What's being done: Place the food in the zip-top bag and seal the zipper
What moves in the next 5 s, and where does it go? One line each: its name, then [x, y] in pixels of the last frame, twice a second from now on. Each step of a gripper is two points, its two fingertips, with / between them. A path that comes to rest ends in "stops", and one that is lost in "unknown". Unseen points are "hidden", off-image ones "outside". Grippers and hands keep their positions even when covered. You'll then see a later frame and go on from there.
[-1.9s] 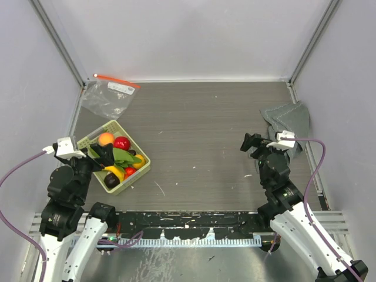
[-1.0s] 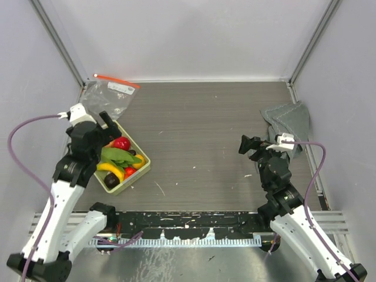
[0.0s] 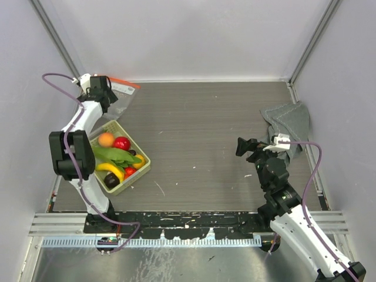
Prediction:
clear zip-top bag with orange zipper: [109, 97] [111, 98] [112, 99] [133, 103] [155, 108] [169, 115] [179, 122] [188, 128] [193, 131] [196, 132] [205, 127]
robot's left gripper: [93, 112]/[109, 100] [98, 114]/[112, 103] [109, 112]/[110, 111] [116, 102]/[116, 102] [145, 114]/[145, 114] [157, 127]/[158, 127] [168, 136]/[168, 136] [172, 141]/[172, 141] [176, 142]/[176, 143] [174, 135]/[179, 141] [159, 129]/[173, 131]
robot's right gripper: [239, 138]/[259, 142] [236, 139]/[256, 142] [234, 140]/[254, 142] [230, 142]/[249, 143] [222, 141]/[242, 140] [212, 141]/[230, 139] [218, 129]/[233, 129] [214, 130]/[225, 128] [210, 133]/[215, 131] [210, 135]/[210, 135] [210, 129]/[211, 128]

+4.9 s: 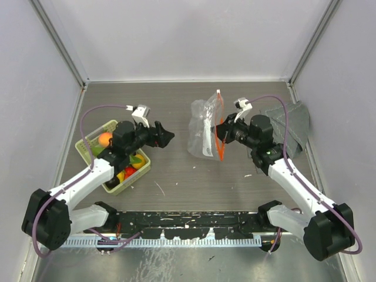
clear zip-top bag with orange zipper: [206, 127] [202, 124] [197, 122] [192, 122] [190, 122] [190, 122] [189, 124] [188, 127] [188, 131] [191, 131] [196, 130]
robot's left gripper: [160, 130]/[174, 134] [166, 132]/[178, 130] [178, 135]/[191, 133] [182, 133]/[196, 131] [180, 129]/[191, 127] [178, 130]/[187, 130] [181, 134]/[193, 134] [177, 136]/[182, 136] [173, 136]/[174, 136] [180, 136]/[181, 136] [182, 136]/[182, 136]
robot's right gripper: [211, 129]/[211, 129] [206, 128]/[206, 128] [202, 128]/[202, 127] [198, 130]/[198, 130] [198, 130]/[198, 130] [199, 129]/[199, 129] [197, 131]/[197, 131] [206, 130]/[207, 130] [212, 131]/[213, 131] [206, 132]/[212, 130] [220, 123]/[220, 123]

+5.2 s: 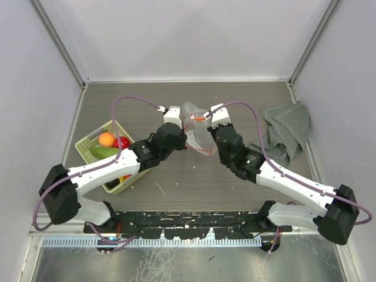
clear zip-top bag with orange zipper: [198, 129] [203, 132] [205, 128] [204, 128] [204, 129] [204, 130] stops
green leafy vegetable: [115, 157] [115, 157] [115, 157] [115, 157] [115, 157] [115, 157] [116, 157] [119, 156] [121, 154] [132, 152] [158, 159]
robot's left gripper: [185, 136]/[185, 136] [188, 138]/[193, 138] [171, 136]/[188, 135] [126, 151]/[146, 141] [98, 161]/[116, 146] [104, 163]/[118, 149] [107, 164]/[118, 154] [108, 159]/[112, 156] [106, 154]/[107, 153] [120, 148]/[122, 147] [160, 156]/[161, 157]
robot's right gripper: [222, 120]/[222, 120] [218, 127]/[218, 127] [211, 129]/[212, 129] [207, 130]/[208, 130] [208, 131]/[208, 130] [207, 131]/[208, 131] stops

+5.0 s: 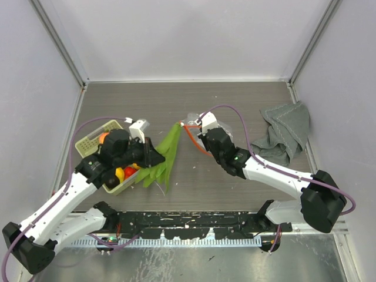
clear zip-top bag with orange zipper: [206, 132] [205, 133] [201, 136] [194, 140] [192, 140] [191, 136] [187, 138] [188, 142] [185, 145] [183, 149] [182, 153]
green leafy vegetable: [161, 160] [177, 171] [181, 169] [182, 164] [183, 159] [183, 155] [183, 154] [183, 152] [180, 150] [180, 154] [179, 159]
robot's left gripper: [163, 158]/[164, 158] [179, 170]/[180, 171] [182, 166]/[184, 166] [185, 161]/[186, 162] [183, 155]/[185, 155] [182, 152]/[184, 152] [183, 152]/[185, 151] [181, 149]/[183, 148] [177, 146]/[179, 145] [172, 149]/[180, 143] [162, 150]/[174, 144]
robot's right gripper: [206, 133]/[207, 133] [205, 134]/[206, 134] [200, 136]/[201, 136] [192, 142]/[193, 142] [185, 147]/[185, 147] [186, 149]/[189, 147] [190, 148]/[191, 148] [182, 154]/[182, 154] [179, 156]/[179, 156] [177, 155]/[177, 155] [173, 152]/[174, 152]

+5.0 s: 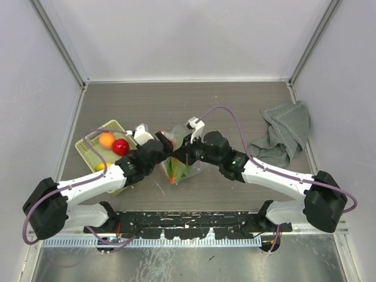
clear zip-top bag with orange zipper: [182, 153] [183, 152] [184, 152] [184, 151] [185, 149] [184, 138] [185, 138] [188, 135] [191, 133] [194, 131] [196, 129]
green leafy vegetable: [179, 159] [181, 158] [183, 158] [183, 157] [184, 153] [184, 147] [186, 149] [190, 144] [196, 140] [199, 138] [199, 135]
robot's left gripper: [162, 150]/[174, 144] [153, 154]/[168, 147] [158, 157]/[170, 153] [159, 155]/[168, 152] [167, 151]/[167, 151] [169, 129]/[170, 129] [175, 127]/[175, 127] [178, 131]/[178, 131] [173, 129]/[174, 129] [176, 121]/[177, 121] [172, 125]/[177, 125]
robot's right gripper: [173, 152]/[174, 152] [167, 155]/[167, 155] [188, 147]/[188, 147] [191, 146]/[191, 146] [194, 144]/[194, 144] [202, 124]/[202, 124] [206, 124]/[207, 124] [210, 125]/[210, 125] [207, 123]/[207, 123] [210, 113]/[210, 113] [209, 118]/[210, 118]

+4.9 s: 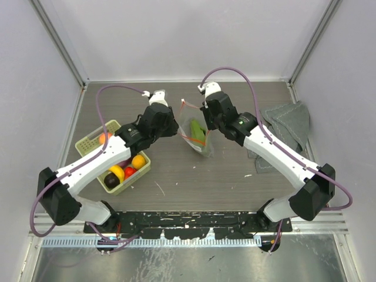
yellow banana: [113, 170] [113, 170] [113, 170] [113, 170] [113, 170] [115, 168] [116, 158] [123, 148] [156, 132] [168, 124] [179, 116]
robot's left gripper: [173, 125]/[177, 125] [145, 129]/[159, 125] [112, 152]/[130, 140] [102, 169]/[118, 155] [106, 171]/[115, 162] [109, 169]/[115, 163] [105, 160]/[110, 154] [119, 143]/[124, 137] [157, 129]/[162, 124] [179, 114]/[183, 109] [181, 111]/[185, 107]
robot's right gripper: [210, 118]/[210, 118] [206, 120]/[207, 120] [203, 122]/[203, 122] stops

